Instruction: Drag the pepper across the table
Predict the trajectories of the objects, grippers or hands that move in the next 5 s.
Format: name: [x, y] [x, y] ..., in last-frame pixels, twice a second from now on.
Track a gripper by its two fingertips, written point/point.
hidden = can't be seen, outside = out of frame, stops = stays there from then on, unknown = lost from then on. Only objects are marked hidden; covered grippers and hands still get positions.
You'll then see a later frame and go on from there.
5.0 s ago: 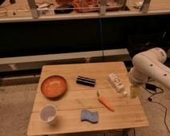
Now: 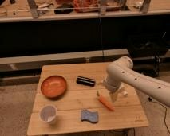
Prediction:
robot's right gripper: [112, 102]/[98, 87] [111, 103]/[97, 89] [110, 103]/[96, 91] [111, 104]/[96, 91] [112, 103]/[96, 92] [113, 102]/[96, 93] [113, 102]/[96, 94] [114, 102]/[96, 95] stops

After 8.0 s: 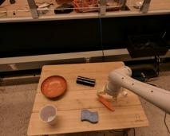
orange carrot-shaped toy pepper: [105, 102] [105, 102] [106, 102] [106, 103] [105, 103] [105, 103] [105, 107] [107, 107] [112, 108] [115, 109] [116, 111]
robot's right gripper: [114, 103]/[97, 96] [114, 103]/[97, 96] [114, 104]/[97, 96] [113, 105]/[97, 99] [112, 104]/[95, 100] [109, 104]/[96, 101] [104, 103]/[100, 103] [106, 103]/[105, 103] [112, 104]/[111, 103] [115, 104]/[113, 104] [116, 107]/[113, 106]

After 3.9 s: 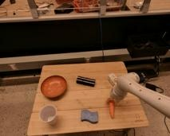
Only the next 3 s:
orange carrot-shaped toy pepper: [112, 108] [115, 108] [116, 110] [115, 112] [114, 114] stops
robot's right gripper: [110, 103]/[109, 103] [114, 104]/[113, 103] [116, 106]/[114, 106] [117, 109]/[109, 107] [120, 111]/[105, 106] [120, 111]/[105, 107] [122, 110]/[104, 106]

